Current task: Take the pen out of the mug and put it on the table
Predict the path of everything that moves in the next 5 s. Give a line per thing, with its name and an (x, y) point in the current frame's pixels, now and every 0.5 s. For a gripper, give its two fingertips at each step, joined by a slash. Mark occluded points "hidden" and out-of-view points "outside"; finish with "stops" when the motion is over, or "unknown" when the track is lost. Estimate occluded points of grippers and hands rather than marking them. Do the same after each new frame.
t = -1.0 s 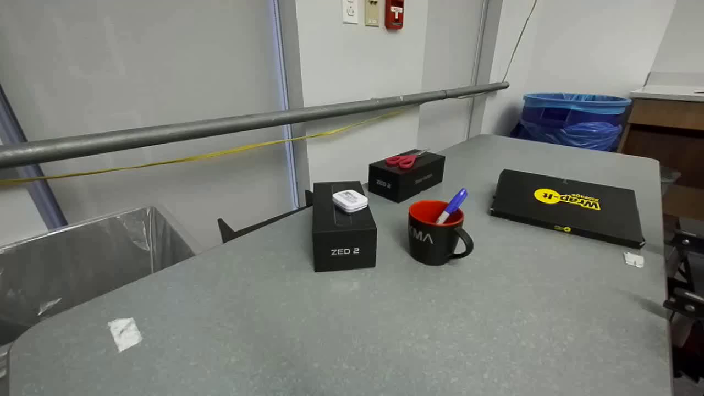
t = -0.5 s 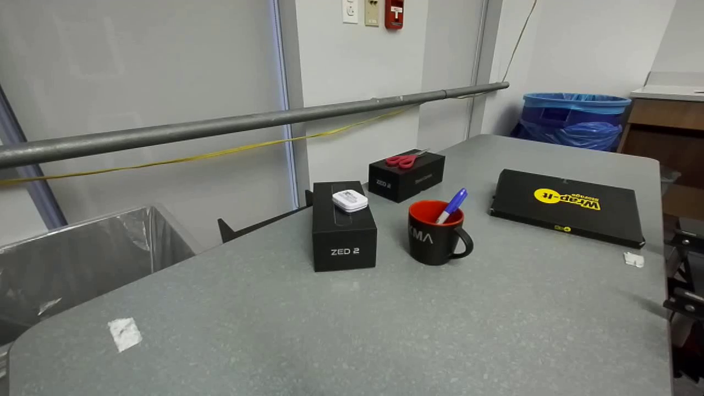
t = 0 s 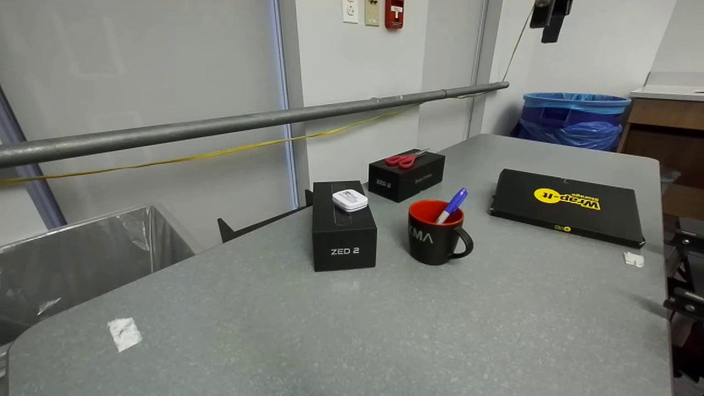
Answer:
blue-capped marker pen: (442, 217) (442, 217) (442, 217) (442, 217) (442, 217) (442, 217) (441, 216) (440, 216) (453, 201) (487, 164) (521, 128)
black robot gripper: (537, 27)/(548, 43) (528, 54)/(536, 66) (507, 92)/(517, 99) (472, 156)/(487, 154) (464, 171)/(478, 169) (458, 185)/(472, 182) (462, 192)/(470, 188) (466, 198)/(468, 194) (481, 186)/(480, 182) (513, 145)/(512, 142) (544, 105)/(543, 101)

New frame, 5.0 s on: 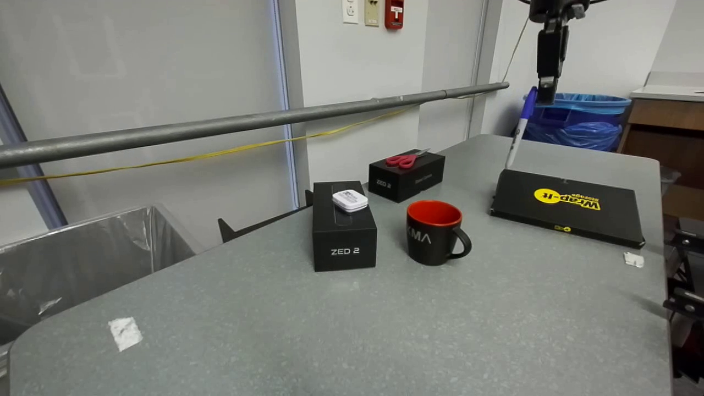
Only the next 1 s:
blue-capped marker pen: (521, 128) (528, 213) (529, 253)
black robot gripper: (544, 105)/(543, 101) (522, 175)/(525, 171) (485, 195)/(492, 192)

